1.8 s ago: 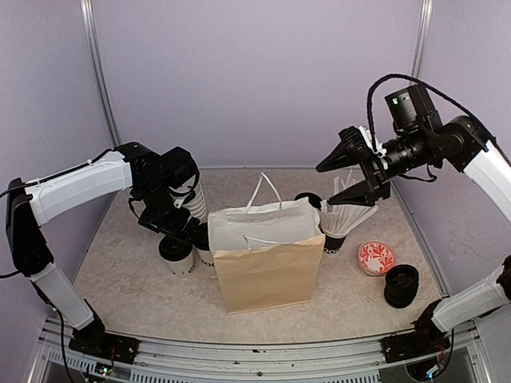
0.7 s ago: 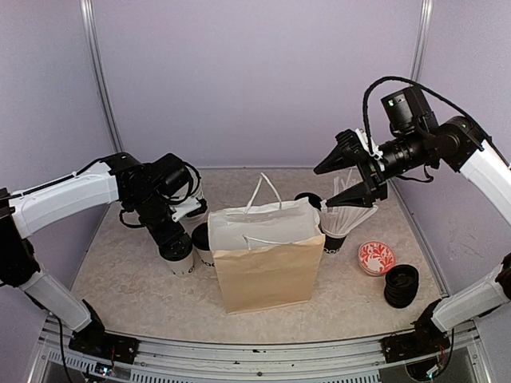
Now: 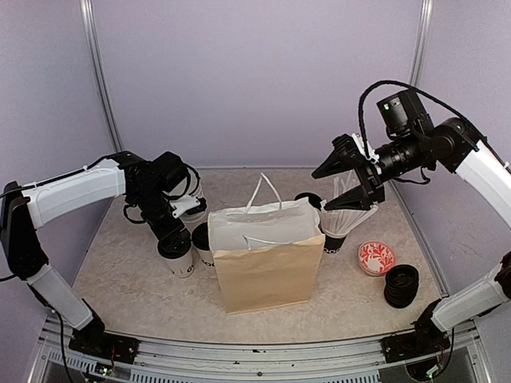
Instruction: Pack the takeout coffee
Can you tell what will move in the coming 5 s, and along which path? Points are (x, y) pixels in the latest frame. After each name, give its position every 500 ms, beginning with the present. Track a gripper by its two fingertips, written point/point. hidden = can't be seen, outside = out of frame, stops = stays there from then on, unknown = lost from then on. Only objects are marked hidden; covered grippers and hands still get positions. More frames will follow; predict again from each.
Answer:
brown paper bag: (266, 255) (266, 255) (266, 255) (266, 255) (266, 255) (265, 256) (265, 256) (265, 257) (268, 259) (270, 261) (274, 265)
white coffee cup with black lid: (177, 256) (178, 256) (178, 257) (178, 257) (180, 258) (189, 221) (203, 190) (238, 215) (251, 233) (255, 254) (252, 271)
white coffee cup with black lid: (207, 243) (207, 243) (207, 243) (207, 243) (207, 243) (225, 231) (242, 221) hidden hidden hidden hidden
robot's left gripper: (170, 233)/(185, 252) (168, 229)/(184, 250) (170, 235)/(185, 255) (171, 237)/(186, 256) (173, 236)/(186, 255) (175, 175)/(192, 198) (174, 169)/(193, 194) (217, 193)/(233, 224) (236, 212)/(248, 245) (248, 236)/(257, 273) (246, 248)/(253, 285)
robot's right gripper: (326, 206)/(315, 176) (323, 208)/(312, 178) (321, 209)/(310, 180) (321, 209)/(310, 180) (320, 209)/(309, 180) (312, 205)/(302, 179) (299, 212)/(289, 188) (271, 198)/(271, 197) (276, 201)/(276, 201) (284, 205)/(284, 205) (285, 213)/(284, 213)

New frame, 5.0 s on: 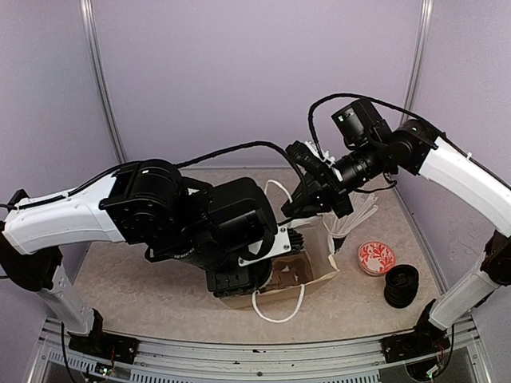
brown paper bag: (274, 265) (276, 273) (277, 295) (274, 307) (272, 313) (270, 316) (267, 314) (267, 315) (267, 320) (265, 329) (261, 320)
white coffee cup with black lid: (252, 271) (249, 282) (249, 294) hidden hidden hidden hidden hidden hidden hidden hidden
robot's left gripper: (246, 248)/(253, 285) (244, 262)/(250, 298) (244, 276)/(247, 313) (243, 288)/(243, 324) (246, 301)/(245, 336) (247, 302)/(244, 335) (248, 295)/(245, 327) (247, 293)/(243, 325) (245, 293)/(242, 325) (240, 306)/(237, 339) (238, 306)/(235, 339)
robot's right gripper: (285, 213)/(284, 213) (294, 219)/(286, 204) (283, 188)/(276, 173) (257, 219)/(257, 209) (260, 237)/(260, 227) (258, 252)/(258, 243) (257, 262)/(257, 253) (256, 271)/(255, 262) (254, 274)/(253, 266) (251, 300)/(248, 292) (247, 277)/(245, 266)

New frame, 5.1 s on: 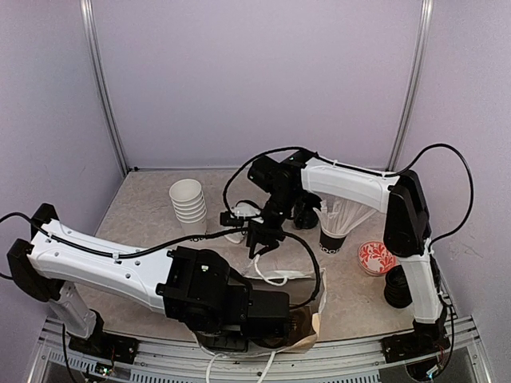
brown paper bag: (260, 313) (258, 299) (259, 294) (259, 293) (254, 293) (248, 291) (251, 287) (252, 283) (248, 273) (248, 278) (253, 304)
white coffee cup with black lid: hidden hidden hidden hidden hidden hidden hidden (237, 308) (229, 293) (227, 282) (239, 297)
robot's left gripper: (238, 305)/(236, 338) (240, 297)/(242, 328) (244, 294)/(249, 324) (242, 290)/(252, 324) (237, 274)/(252, 314) (237, 241)/(257, 281) (239, 208)/(262, 243) (212, 206)/(231, 220) (232, 221)/(233, 222) (242, 222)/(243, 222) (248, 270)/(249, 271)
robot's right gripper: (252, 259)/(250, 248) (270, 220)/(267, 206) (279, 222)/(274, 208) (282, 217)/(278, 201) (283, 213)/(280, 197) (287, 207)/(284, 191) (289, 206)/(286, 190) (293, 203)/(291, 187) (297, 202)/(295, 187) stops

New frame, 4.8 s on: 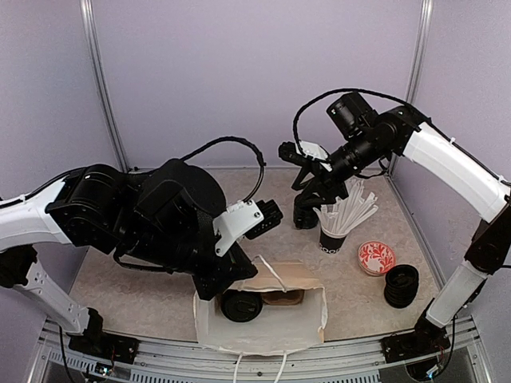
brown paper bag: (260, 309) (242, 297) (209, 291) (189, 284) (204, 257) (203, 258) (175, 251) (171, 248) stops
white coffee cup with black lid: (241, 302) (236, 289) (207, 284) (189, 281) (194, 269) hidden hidden hidden hidden hidden hidden
robot's left gripper: (254, 270)/(254, 271) (234, 252)/(235, 253) (199, 219)/(200, 220) (205, 217)/(205, 217) (193, 200)/(193, 200) (175, 195)/(178, 196) (148, 189)/(155, 190) (121, 177)/(158, 181) (180, 132)/(222, 145) (268, 181)/(300, 195) (250, 208)/(280, 219)
robot's right gripper: (297, 204)/(295, 188) (296, 205)/(294, 189) (291, 216)/(287, 200) (290, 239)/(283, 223) (278, 237)/(274, 222) (262, 237)/(258, 222) (222, 251)/(217, 236) (247, 239)/(245, 225) (282, 199)/(283, 183) (328, 160)/(335, 144) (336, 155)/(343, 138)

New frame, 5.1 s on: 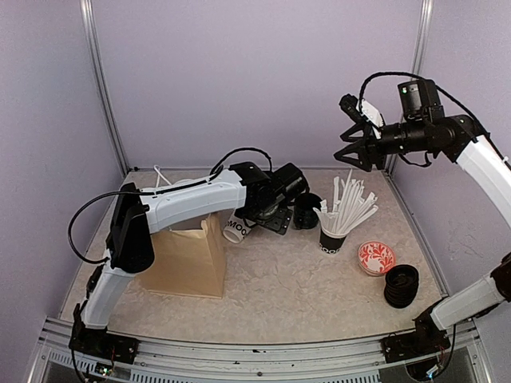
white coffee cup with black lid: (242, 221) (242, 222) (246, 219) (256, 206) (277, 224) (298, 251) (307, 269) (313, 279) (316, 281) (318, 282) (318, 291)
robot's left gripper: (248, 213)/(278, 224) (235, 216)/(264, 229) (230, 222)/(255, 234) (232, 222)/(254, 230) (265, 170)/(295, 182) (254, 194)/(279, 221) (282, 236)/(305, 269) (288, 266)/(308, 294) (292, 281)/(308, 306) (296, 287)/(306, 306) (291, 287)/(301, 313)
robot's right gripper: (336, 156)/(343, 138) (335, 159)/(342, 142) (335, 160)/(340, 142) (335, 159)/(341, 142) (343, 144)/(350, 125) (348, 151)/(348, 127) (349, 164)/(348, 140) (354, 174)/(354, 149) (353, 178)/(352, 153) (352, 177)/(352, 154) (355, 189)/(349, 164)

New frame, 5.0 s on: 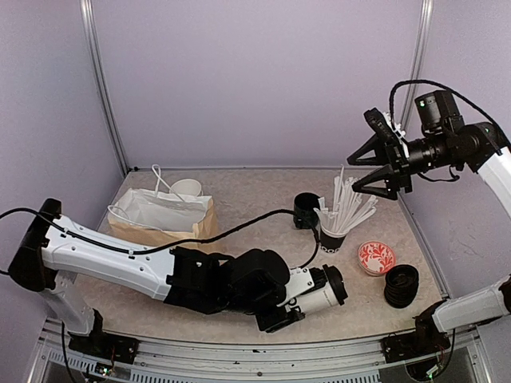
white coffee cup with black lid: (318, 293) (313, 251) (316, 248) (315, 246) (314, 246) (310, 245) (308, 237) (304, 228) (303, 229) (304, 234) (303, 235)
robot's left gripper: (292, 291)/(301, 315) (287, 250)/(302, 276) (292, 251)/(305, 277) (292, 249)/(305, 275) (292, 249)/(305, 275) (287, 243)/(304, 273) (278, 214)/(311, 259) (77, 118)/(104, 114) (130, 182)/(157, 195) (151, 185)/(169, 206) (156, 177)/(173, 204)
robot's right gripper: (354, 187)/(350, 162) (353, 230)/(338, 199) (346, 245)/(329, 209) (345, 248)/(327, 212) (341, 249)/(324, 216) (337, 246)/(324, 218) (337, 234)/(327, 206) (331, 227)/(322, 201) (332, 229)/(321, 203) (332, 232)/(321, 206) (332, 234)/(320, 208)

